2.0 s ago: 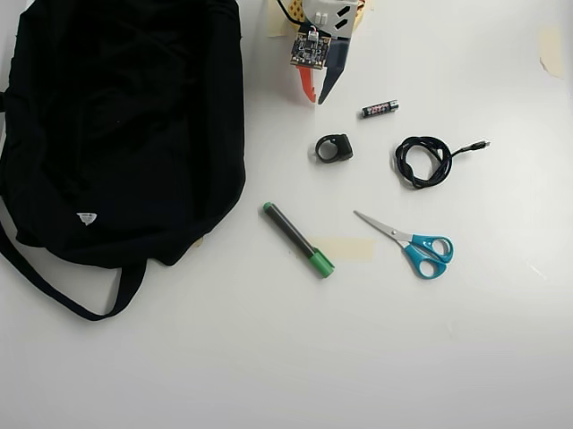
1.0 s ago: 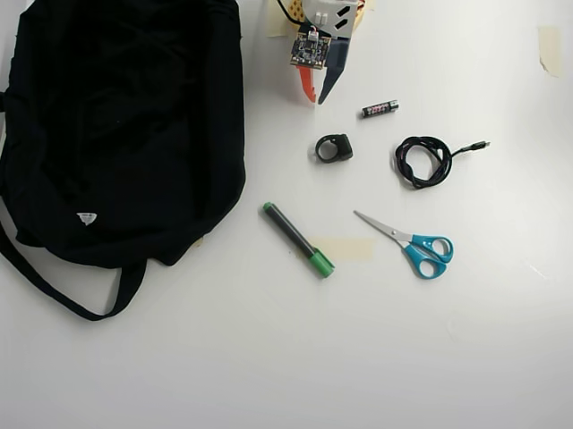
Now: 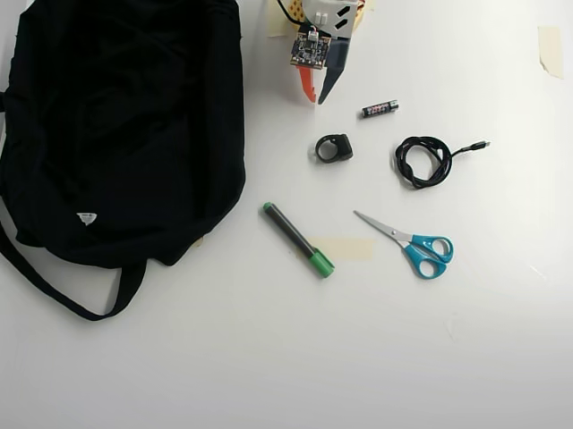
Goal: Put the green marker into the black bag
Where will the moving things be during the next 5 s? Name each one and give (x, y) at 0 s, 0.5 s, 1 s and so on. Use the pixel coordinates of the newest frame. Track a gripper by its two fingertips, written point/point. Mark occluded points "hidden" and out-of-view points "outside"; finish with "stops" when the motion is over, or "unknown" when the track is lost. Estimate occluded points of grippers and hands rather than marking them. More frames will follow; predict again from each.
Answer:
gripper: (319, 104)/(318, 104) (319, 104)/(318, 104) (319, 104)/(318, 104) (319, 104)/(319, 104) (319, 104)/(318, 105) (318, 105)/(318, 105) (318, 104)/(318, 104) (322, 106)/(322, 106) (324, 113)/(324, 113) (331, 122)/(331, 122) (332, 141)/(332, 141)

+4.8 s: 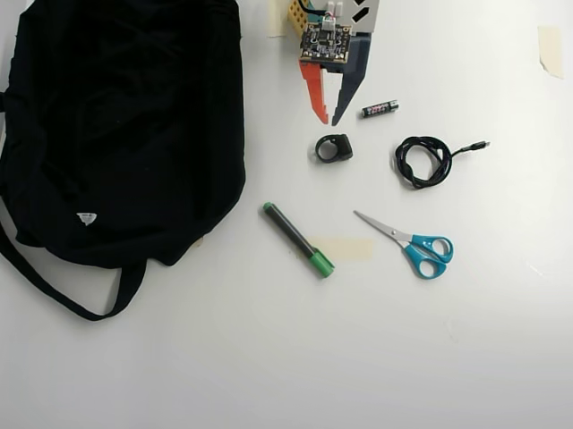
gripper: (332, 133)/(331, 133) (335, 157)/(334, 157) (340, 178)/(340, 178) (342, 205)/(342, 205) (344, 231)/(344, 231) (346, 253)/(346, 253) (343, 269)/(343, 269) (342, 282)/(342, 282) stops

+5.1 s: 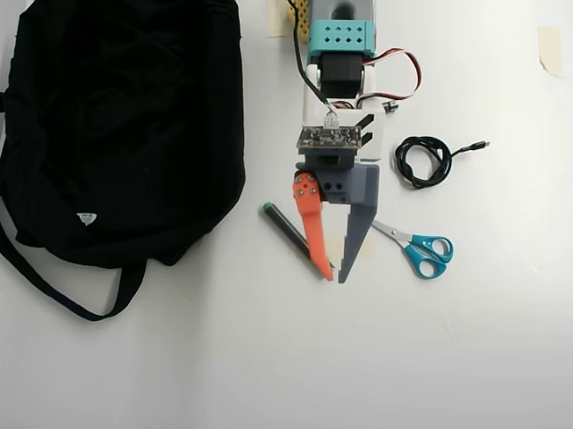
gripper: (340, 279)/(340, 279) (322, 258)/(321, 258) (322, 237)/(322, 237) (323, 220)/(323, 220) (323, 210)/(323, 210) (323, 203)/(323, 203) (323, 202)/(323, 202) (323, 202)/(323, 202) (323, 201)/(323, 201) (305, 194)/(305, 194) (286, 202)/(285, 203)

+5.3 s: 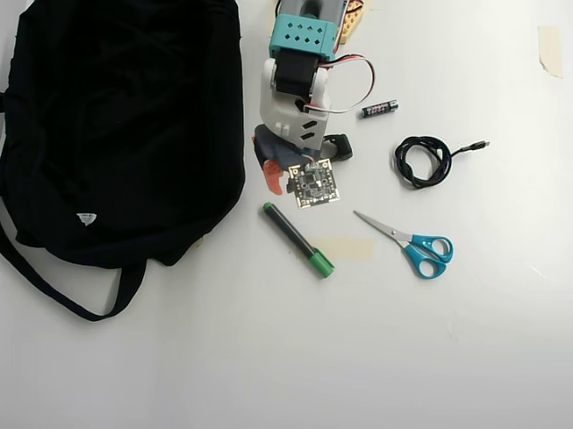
gripper: (286, 209)/(284, 210) (285, 222)/(284, 223) (284, 230)/(283, 232) (288, 232)/(286, 234) (295, 234)/(293, 237) (296, 239)/(293, 243) (300, 238)/(297, 242) (300, 239)/(296, 244) (300, 241)/(293, 249) (301, 239)/(292, 252) (302, 237)/(290, 254)

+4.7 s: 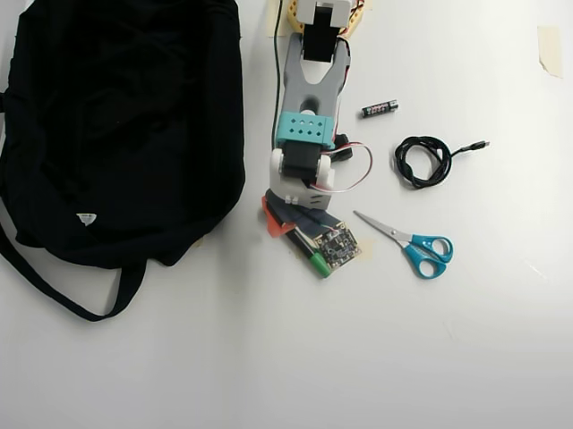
gripper: (301, 239)/(292, 252) (302, 237)/(287, 257) (302, 238)/(287, 258) (303, 236)/(289, 256) (305, 234)/(291, 255) (305, 234)/(291, 254) (305, 233)/(296, 247) (305, 233)/(298, 242) (301, 232)/(297, 238) stops

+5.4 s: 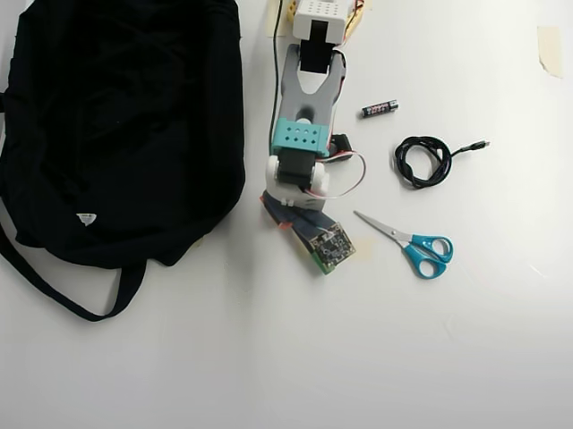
green marker: (302, 234) (304, 236) (307, 238) (309, 237) (310, 234) (312, 227) (315, 216) (317, 198) (319, 179) (319, 166) (322, 158)
gripper: (299, 233)/(296, 237) (299, 233)/(296, 238) (306, 239)/(302, 244) (307, 240)/(303, 244) (312, 238)/(308, 243) (313, 233)/(308, 238) (319, 218)/(314, 223) (320, 203)/(315, 207) (321, 185)/(316, 189) (322, 173)/(317, 177) (326, 164)/(321, 168)

